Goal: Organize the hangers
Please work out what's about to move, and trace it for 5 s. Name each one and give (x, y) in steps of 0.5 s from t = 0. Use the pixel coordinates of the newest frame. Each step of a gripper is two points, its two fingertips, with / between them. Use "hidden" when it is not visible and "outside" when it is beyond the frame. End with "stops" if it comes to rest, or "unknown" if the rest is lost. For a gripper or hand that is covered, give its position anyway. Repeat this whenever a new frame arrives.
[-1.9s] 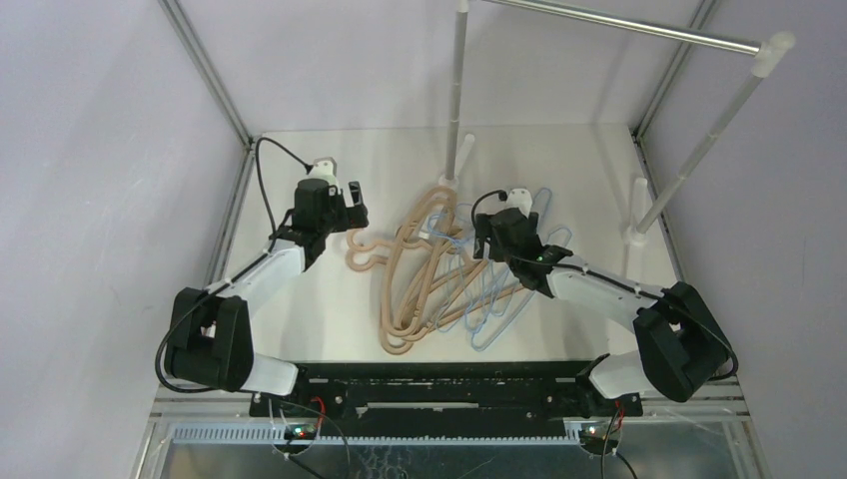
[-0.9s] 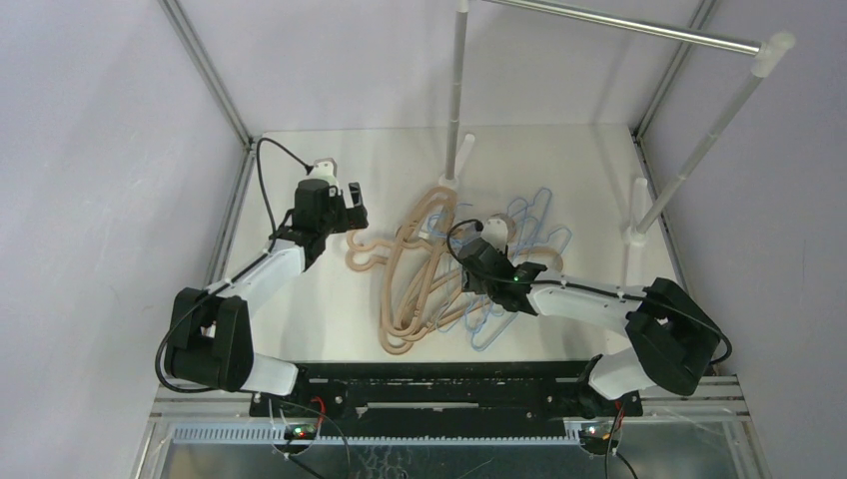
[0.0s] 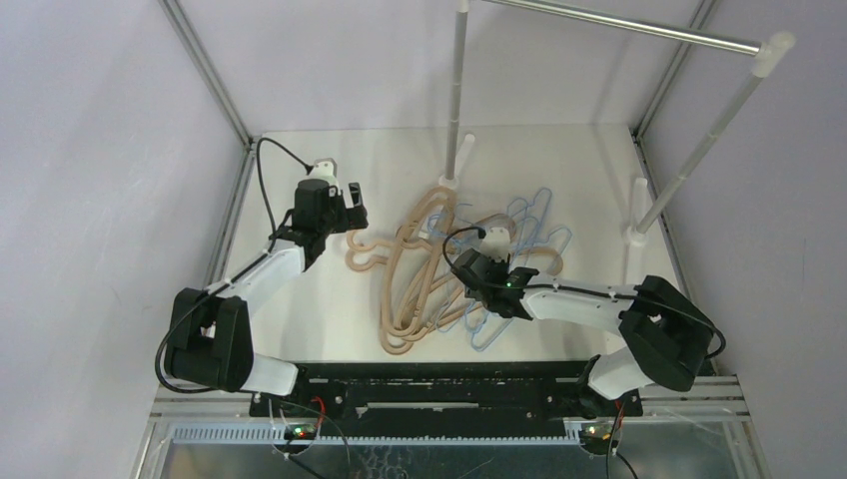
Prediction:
blue wire hanger: (511, 278) (512, 278) (515, 276) (509, 261) (534, 183) (546, 120) (537, 90) (529, 71) (513, 65) (497, 66) (485, 70)
robot's right gripper: (473, 282)/(490, 282) (480, 284)/(492, 284) (487, 282)/(487, 282) (487, 260)/(487, 260) (517, 182)/(517, 182) (522, 119)/(522, 119) (514, 100)/(514, 100) (515, 77)/(515, 77) (498, 73)/(498, 73) (472, 68)/(472, 68) (470, 111)/(488, 114)

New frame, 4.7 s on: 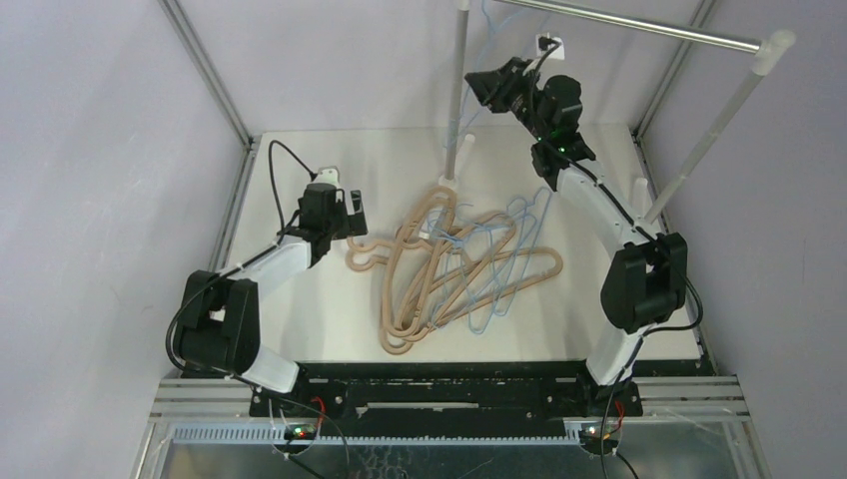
blue wire hanger: (492, 66) (480, 72) (486, 74) (478, 73) (494, 76) (474, 75) (470, 73) (485, 73) (473, 76) (468, 75) (466, 73)
blue wire hanger: (511, 251) (511, 251) (511, 251) (511, 251) (513, 253) (533, 229) (568, 189) (532, 131) (521, 85) (518, 74) (504, 75)
robot's right gripper: (469, 74)/(475, 75) (479, 120)/(502, 122) (471, 231)/(494, 230) (487, 265)/(503, 266) (493, 267)/(494, 267) (495, 248)/(495, 248) (542, 208)/(542, 208) (506, 173)/(506, 173) (497, 108)/(497, 108) (496, 98)/(496, 98) (493, 101)/(501, 103)

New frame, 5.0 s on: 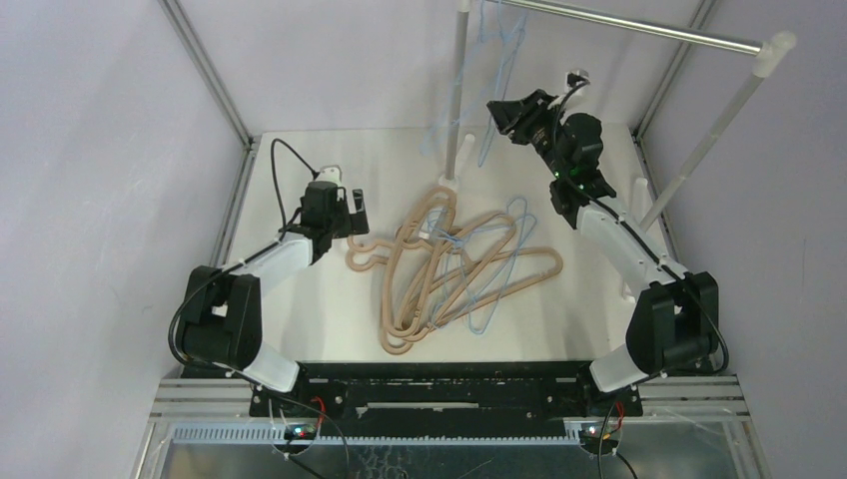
blue wire hanger: (466, 73) (474, 75) (500, 75) (477, 73) (486, 74) (485, 74) (476, 73) stops
blue wire hanger: (487, 261) (487, 261) (487, 261) (487, 261) (489, 256) (493, 243) (559, 202) (546, 140) (540, 80) (531, 74) (511, 76)
robot's right gripper: (493, 102)/(503, 104) (510, 135)/(530, 139) (492, 222)/(516, 223) (463, 276)/(481, 275) (464, 283)/(464, 283) (470, 264)/(470, 264) (531, 220)/(531, 220) (514, 168)/(514, 168) (511, 105)/(511, 105) (507, 97)/(507, 97) (504, 99)/(515, 102)

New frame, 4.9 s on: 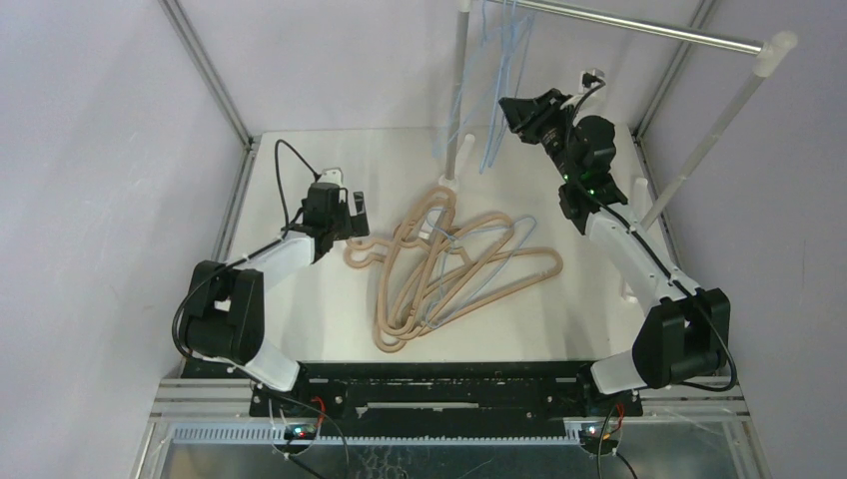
blue wire hanger: (468, 265) (468, 265) (468, 265) (468, 265) (468, 265) (471, 260) (487, 234) (554, 223) (577, 208) (569, 141) (564, 98)
tan plastic hanger: (405, 259) (405, 259) (405, 259) (405, 259) (405, 259) (402, 260) (381, 265) stops
robot's right gripper: (505, 98)/(513, 101) (519, 124)/(539, 130) (522, 182)/(545, 186) (444, 267)/(462, 263) (435, 283)/(447, 281) (440, 279)/(440, 279) (463, 257)/(463, 257) (521, 256)/(521, 256) (550, 238)/(550, 238) (536, 171)/(536, 171) (526, 122)/(526, 122)

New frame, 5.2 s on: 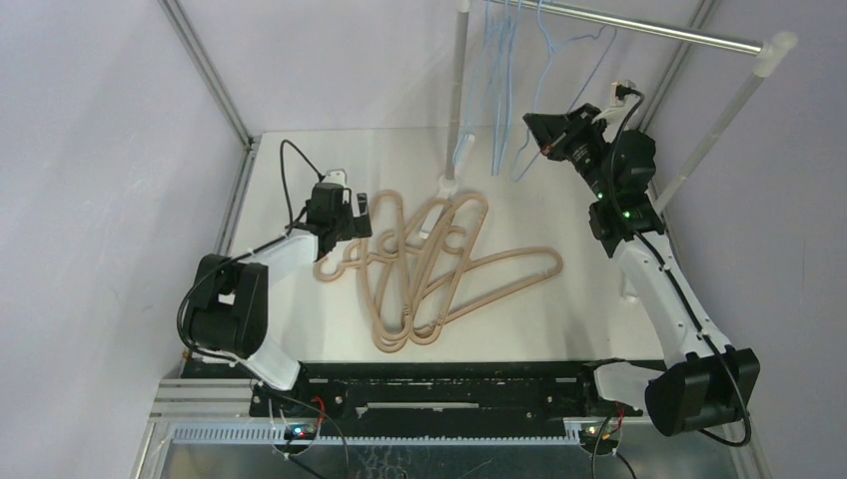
blue wire hanger: (502, 79) (502, 78) (484, 74) (480, 74) (486, 77) (487, 80) (495, 81) stops
blue wire hanger: (507, 79) (507, 79) (492, 75) (490, 75) (496, 78) stops
blue wire hanger: (562, 85) (535, 76) (500, 73) (502, 73) (525, 80) (503, 82) stops
robot's left gripper: (334, 229)/(367, 225) (336, 227)/(369, 224) (336, 227)/(369, 224) (336, 227)/(369, 224) (336, 227)/(369, 224) (336, 227)/(369, 224) (335, 228)/(368, 223) (341, 245)/(370, 234) (349, 285)/(371, 273) (343, 278)/(366, 266) (281, 237)/(301, 216)
robot's right gripper: (529, 115)/(529, 115) (514, 111)/(514, 111) (473, 104)/(473, 104) (462, 101)/(463, 101) (468, 123)/(488, 126) (493, 149)/(518, 152) (461, 260)/(487, 253) (444, 281)/(466, 272) (440, 281)/(462, 272) (424, 283)/(443, 272) (379, 293)/(394, 282)

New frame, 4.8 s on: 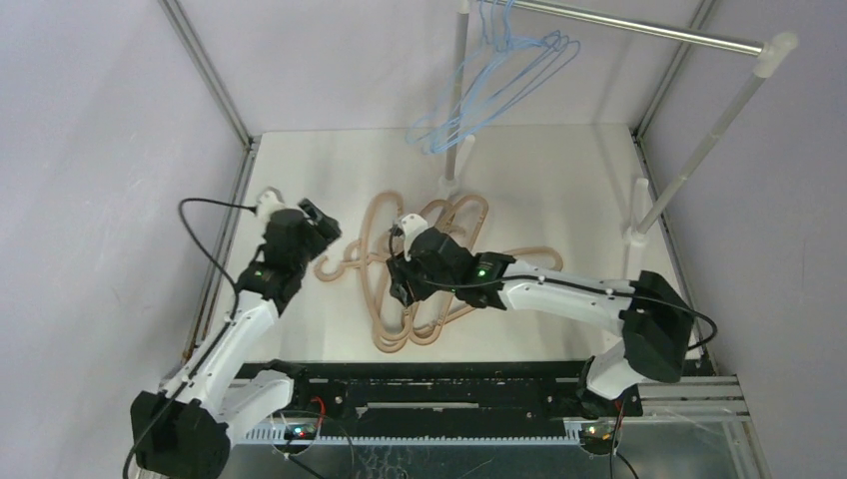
tan plastic hanger: (379, 266) (379, 266) (379, 266) (375, 263) (403, 254) (468, 238) (546, 213) (576, 168) (579, 102) (576, 74) (573, 64)
robot's left gripper: (312, 240)/(335, 222) (277, 241)/(296, 219) (278, 239)/(298, 217) (277, 240)/(298, 216) (276, 240)/(297, 215) (276, 239)/(297, 216) (278, 242)/(299, 219) stops
robot's right gripper: (392, 290)/(410, 278) (366, 301)/(381, 290) (356, 300)/(374, 287) (373, 290)/(373, 290) (400, 275)/(400, 275) (464, 294)/(464, 294) (525, 240)/(525, 240) (542, 191)/(542, 191) (551, 120)/(551, 120) (548, 93)/(548, 93) (544, 80)/(544, 80)

